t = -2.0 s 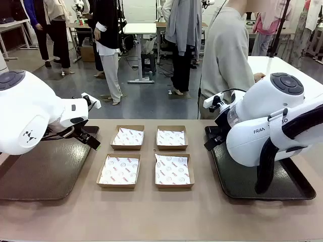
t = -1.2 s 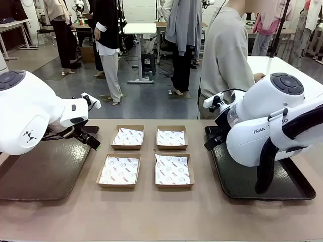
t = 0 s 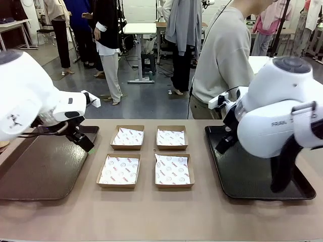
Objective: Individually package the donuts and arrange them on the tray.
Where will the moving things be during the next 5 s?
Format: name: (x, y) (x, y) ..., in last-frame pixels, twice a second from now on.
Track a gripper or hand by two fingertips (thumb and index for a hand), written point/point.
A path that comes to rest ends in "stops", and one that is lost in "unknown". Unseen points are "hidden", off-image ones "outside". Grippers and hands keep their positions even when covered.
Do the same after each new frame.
red glazed donut: hidden hidden (243, 80) (221, 76) (196, 76) (172, 78) (156, 80) (148, 83) (142, 87) stops
yellow sprinkled donut: hidden hidden hidden (237, 81) (205, 83) (176, 85) (154, 88) (145, 92) (139, 97) stops
chocolate donut: hidden hidden (243, 74) (230, 72) (212, 75) (190, 78) (176, 81) (170, 84) (166, 87) stops
purple drizzled donut: hidden hidden (261, 77) (246, 77) (222, 81) (195, 85) (176, 88) (169, 93) (165, 97) stops
small black serving tray: hidden hidden (252, 81) (235, 81) (211, 83) (185, 86) (165, 89) (157, 93) (152, 97) stops
hand on the left: outside outside (247, 86)/(252, 92) (220, 81)/(225, 89) (184, 78)/(185, 87) (157, 79)/(154, 85) (138, 85)/(132, 87) (127, 88)/(121, 90) (118, 90)/(114, 94) stops
hand on the right: outside (255, 77)/(261, 76) (248, 71)/(254, 71) (244, 72)/(249, 72) (232, 78)/(237, 79) (211, 83)/(216, 85) (195, 87)/(200, 90) (191, 91)/(196, 94) (190, 95)/(195, 98) stops
robot's left gripper: (91, 152)/(74, 140) (71, 160)/(54, 147) (75, 158)/(58, 148) (52, 112)/(49, 126) (20, 108)/(29, 133) (1, 116)/(9, 142) outside stops
robot's right gripper: (236, 140)/(220, 153) (261, 148)/(241, 162) (259, 149)/(239, 160) (280, 141)/(271, 131) (310, 139)/(318, 121) (321, 158)/outside outside stops

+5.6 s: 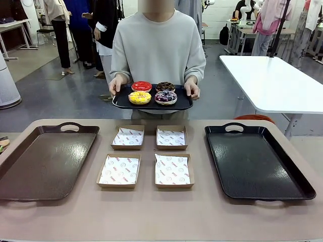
red glazed donut: (141, 87) (147, 86) (152, 85) (152, 84) (151, 84) stops
yellow sprinkled donut: (140, 98) (147, 96) (152, 94) (152, 93) (151, 93) stops
chocolate donut: (165, 88) (171, 86) (175, 85) (174, 85) (173, 85) stops
purple drizzled donut: (166, 98) (172, 96) (177, 94) (176, 93) (175, 93) (175, 92) stops
small black serving tray: (152, 97) (159, 95) (164, 94) (164, 93) (164, 93) (163, 92) stops
hand on the left: (118, 91)/(114, 95) (125, 90)/(121, 94) (131, 89)/(127, 93) (130, 88)/(126, 92) (129, 87)/(126, 92) stops
hand on the right: (189, 95)/(193, 98) (194, 93)/(198, 95) (198, 92)/(202, 93) (198, 91)/(201, 94) (197, 90)/(200, 94) (197, 90)/(200, 93) stops
robot's left gripper: outside (5, 103)/(5, 127) (61, 70)/(43, 84) (93, 89)/(70, 94) (107, 106)/(85, 108) (121, 120)/(100, 119) (122, 121)/(101, 121) (122, 121)/(101, 121) (122, 125)/(101, 125) (124, 129)/(105, 130) (126, 130)/(107, 130)

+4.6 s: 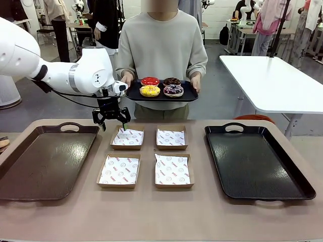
red glazed donut: (150, 82) (151, 82) (151, 82) (151, 82) (151, 81) (151, 80) (151, 83) (149, 81) (141, 84) (129, 91) (121, 99)
paper-lined cardboard box: (128, 137) (128, 137) (128, 137) (125, 131) (122, 121) (118, 110) (117, 102) stops
hand on the left: (128, 86)/(125, 90) (129, 86)/(126, 90) (129, 86)/(126, 90) (130, 85)/(127, 90) (131, 83)/(127, 89) (132, 81)/(127, 89) (149, 78)/(143, 87) (158, 78)/(154, 82) (152, 82)/(146, 86) (144, 90)/(134, 95) (138, 96)/(126, 100)
robot's left gripper: (125, 130)/(105, 130) (126, 130)/(107, 131) (124, 132)/(111, 133) (119, 134)/(115, 134) (116, 132)/(115, 132) (106, 105)/(105, 105) (104, 95)/(104, 95) stops

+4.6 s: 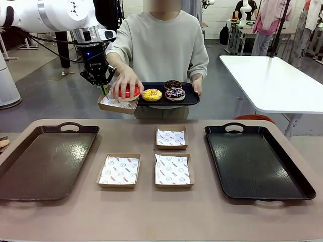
red glazed donut: (127, 93) (119, 101) (119, 100) (120, 96) (88, 99) (77, 112) (68, 123) (68, 124) (68, 124) (68, 125) (68, 127)
paper-lined cardboard box: (119, 100) (119, 101) (119, 101) (118, 97) (84, 98) (73, 111) (64, 122) (63, 122) (63, 122) (63, 124) (63, 126)
hand on the left: (143, 91)/(132, 96) (136, 97)/(124, 100) (128, 88)/(124, 92) (130, 86)/(126, 92) (129, 90)/(125, 95) (131, 89)/(127, 93) (132, 89)/(128, 92) (134, 89)/(131, 92) stops
robot's left gripper: (106, 94)/(105, 94) (106, 94)/(105, 94) (106, 94)/(105, 94) (105, 90)/(104, 90) (74, 88)/(74, 88) (55, 103)/(55, 103) (51, 115)/(51, 115) (51, 115)/(51, 115) (51, 115)/(51, 115) (51, 115)/(51, 115) (49, 117)/(49, 118)
robot's right gripper: outside outside outside (321, 154)/outside (284, 117)/(278, 99) (246, 110)/(230, 100) (223, 121)/(203, 116) (215, 124)/(195, 121) (214, 125)/(194, 123) (214, 125)/(194, 123) (211, 124)/(191, 123)

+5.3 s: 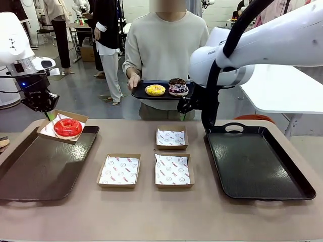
red glazed donut: (68, 129) (70, 130) (71, 131) (73, 133) (75, 135) (77, 137) (78, 138) stops
paper-lined cardboard box: (63, 127) (65, 129) (66, 129) (68, 131) (71, 134) (72, 135) (74, 137) (75, 138) stops
robot's left gripper: (50, 120)/(50, 120) (53, 122)/(53, 122) (53, 122)/(53, 122) (55, 125)/(55, 125) (59, 126)/(59, 126) (61, 128)/(61, 128) (61, 129)/(61, 129) (63, 130)/(63, 130) (72, 128)/(53, 129) (70, 130)/(57, 130) (72, 126)/(52, 127)
robot's right gripper: (204, 121)/(184, 120) (198, 128)/(178, 125) (197, 129)/(177, 125) (198, 132)/(178, 128) (198, 137)/(178, 134) (196, 137)/(177, 135) (196, 136)/(177, 134) (197, 136)/(177, 135) (189, 138)/(183, 138) (188, 138)/(184, 138) (186, 138)/(186, 138)

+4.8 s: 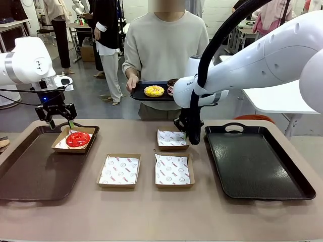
yellow sprinkled donut: (154, 91) (154, 91) (154, 91) (154, 92) (153, 91) (154, 87) (173, 97) (182, 108) (181, 114) stops
chocolate donut: (175, 83) (175, 83) (175, 82) (176, 83) (175, 82) (176, 82) (176, 83) (175, 84) (175, 84) (170, 86) (166, 87)
purple drizzled donut: (177, 91) (177, 91) (177, 90) (177, 91) (176, 90) (177, 90) (178, 90) (178, 91) (178, 92) (172, 93) (168, 95)
small black serving tray: (166, 91) (166, 91) (165, 90) (165, 91) (165, 90) (165, 90) (166, 91) (167, 92) (166, 93) (160, 94) (156, 95)
paper-lined cardboard box: (173, 138) (174, 136) (181, 121) (184, 113) stops
hand on the left: (134, 88)/(130, 91) (134, 87)/(130, 91) (133, 86)/(130, 90) (134, 79)/(125, 91) (157, 83)/(151, 90) (161, 83)/(154, 89) (180, 94)/(173, 101) (192, 102)/(184, 112) (172, 95)/(165, 105) (135, 90)/(131, 95) (124, 93)/(120, 96)
robot's left gripper: (72, 128)/(54, 129) (70, 121)/(50, 125) (37, 105)/(22, 120) (5, 107)/outside outside stops
robot's right gripper: (186, 138)/(186, 138) (187, 133)/(187, 133) (196, 119)/(196, 119) (200, 109)/(200, 109) stops

